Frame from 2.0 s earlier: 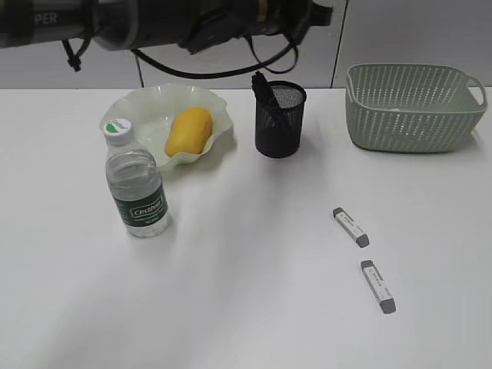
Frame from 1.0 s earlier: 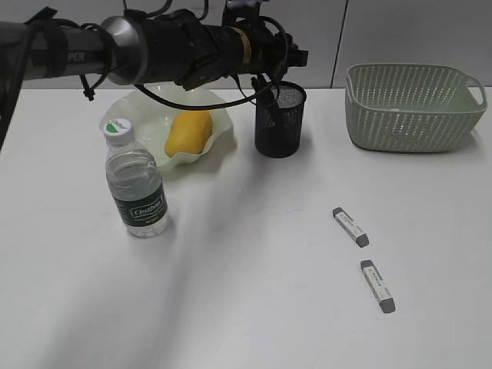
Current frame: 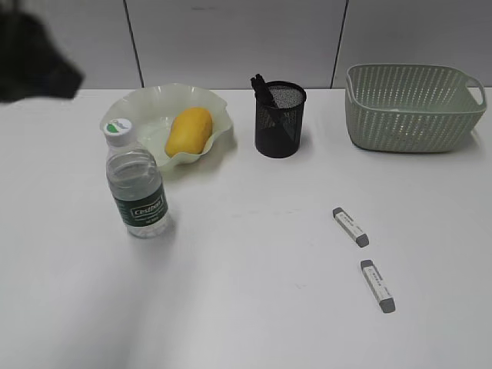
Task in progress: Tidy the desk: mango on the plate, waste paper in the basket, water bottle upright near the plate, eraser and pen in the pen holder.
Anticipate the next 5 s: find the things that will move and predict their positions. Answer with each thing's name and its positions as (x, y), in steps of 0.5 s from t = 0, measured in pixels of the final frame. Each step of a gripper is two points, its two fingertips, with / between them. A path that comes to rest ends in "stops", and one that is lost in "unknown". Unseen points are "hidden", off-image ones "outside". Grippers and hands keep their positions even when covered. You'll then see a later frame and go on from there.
grey and white eraser: (351, 227) (351, 227) (351, 227) (351, 227) (348, 219) (293, 29) hidden hidden hidden hidden hidden
robot's left gripper: (23, 88)/(48, 99) outside outside outside outside outside outside outside outside (133, 163)/(151, 176) (330, 191)/(369, 195)
robot's right gripper: outside outside (428, 189)/(458, 178) (346, 221)/(370, 208) (341, 215)/(350, 210) (289, 18)/(300, 15) (273, 70)/(299, 63) (337, 116)/(370, 105) outside outside outside

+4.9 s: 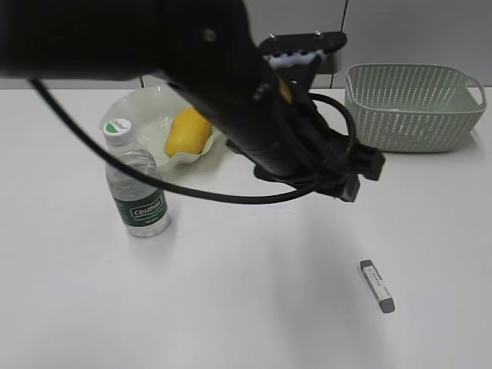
grey and white eraser: (377, 286) (377, 286) (376, 286) (369, 273) (344, 93) (303, 47) (284, 69) hidden hidden hidden hidden
robot's left gripper: (319, 183)/(358, 190) (342, 258)/(379, 262) (355, 270)/(388, 274) (367, 269)/(378, 271) (345, 52)/(356, 51) (301, 31)/(311, 31) (285, 53)/(293, 53) (269, 50)/(292, 49) outside (71, 22)/(103, 37) outside

